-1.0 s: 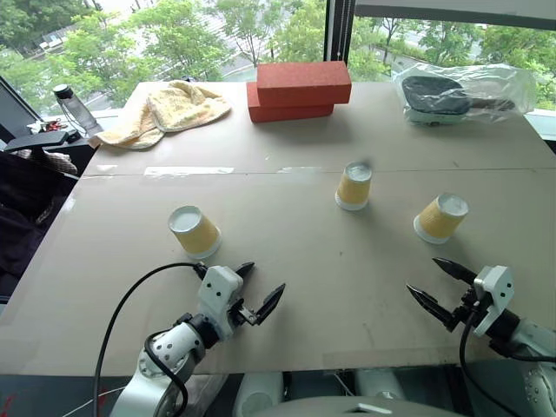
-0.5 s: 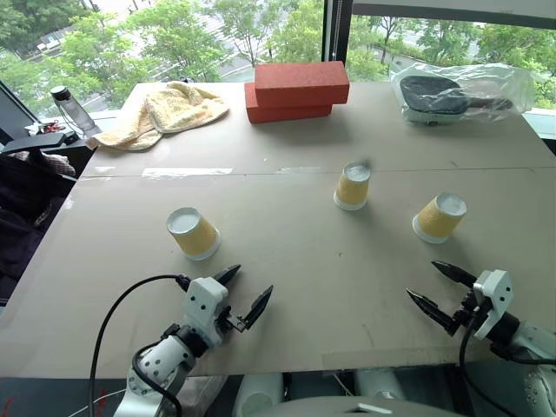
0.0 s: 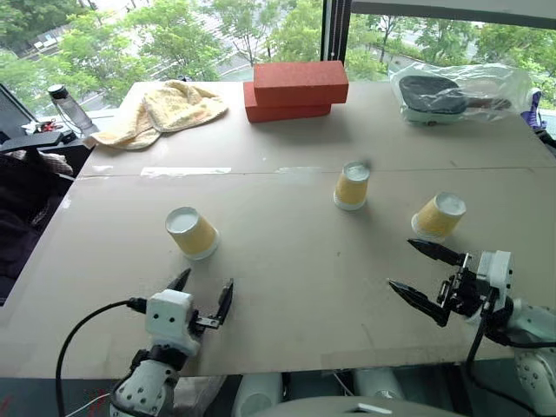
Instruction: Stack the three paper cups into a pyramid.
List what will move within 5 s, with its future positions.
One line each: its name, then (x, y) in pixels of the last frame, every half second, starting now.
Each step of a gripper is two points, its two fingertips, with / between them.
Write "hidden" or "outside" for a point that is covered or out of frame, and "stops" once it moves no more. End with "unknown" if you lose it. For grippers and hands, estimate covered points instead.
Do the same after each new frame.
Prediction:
yellow paper cup: (192, 234) (199, 228) (209, 224) (220, 220) (280, 233) (330, 251) (330, 251) (327, 252) (329, 252) (326, 251) (322, 252)
yellow paper cup: (352, 186) (359, 187) (361, 188) (364, 189) (360, 187) (357, 186) (357, 186) (354, 185) (362, 185) (394, 255) (374, 257)
yellow paper cup: (439, 218) (447, 221) (450, 222) (452, 222) (448, 221) (445, 220) (447, 220) (442, 218) (446, 220) (440, 217) (441, 218)
left gripper: (190, 268)/(232, 279) (167, 216)/(215, 222) (183, 214)/(227, 219) (199, 212)/(239, 216) (264, 217)/(293, 237) (320, 226)/(336, 267) (255, 176)/(278, 210) (268, 179)/(288, 215) (277, 182)/(295, 222) (294, 202)/(301, 250) (291, 205)/(297, 254)
right gripper: (387, 281)/(407, 240) (361, 265)/(375, 215) (362, 270)/(377, 220) (364, 275)/(379, 225) (372, 256)/(393, 214) (379, 231)/(409, 198) (352, 182)/(382, 166) (336, 178)/(366, 162) (349, 178)/(377, 167) (381, 251)/(411, 233) (361, 254)/(390, 235)

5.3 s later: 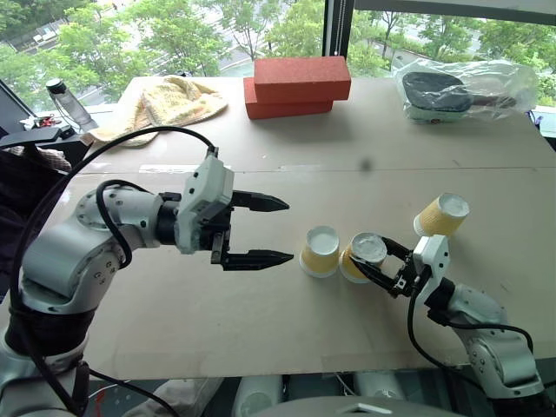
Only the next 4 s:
yellow paper cup: (441, 218) (443, 219) (445, 220) (446, 221) (448, 221) (414, 203) (375, 217) (366, 233) (368, 237)
left gripper: (290, 207)/(295, 256) (290, 209)/(293, 259) (300, 201)/(302, 251) (313, 187)/(321, 232) (312, 184)/(323, 226) (297, 198)/(305, 241) (288, 211)/(292, 258) (276, 216)/(282, 263) (252, 209)/(264, 251)
right gripper: (349, 256)/(378, 236) (353, 269)/(380, 234) (405, 228)/(440, 202) (432, 206)/(471, 192) (433, 210)/(468, 200) (402, 198)/(439, 182) (363, 219)/(397, 190) (363, 232)/(387, 190) (400, 215)/(415, 172)

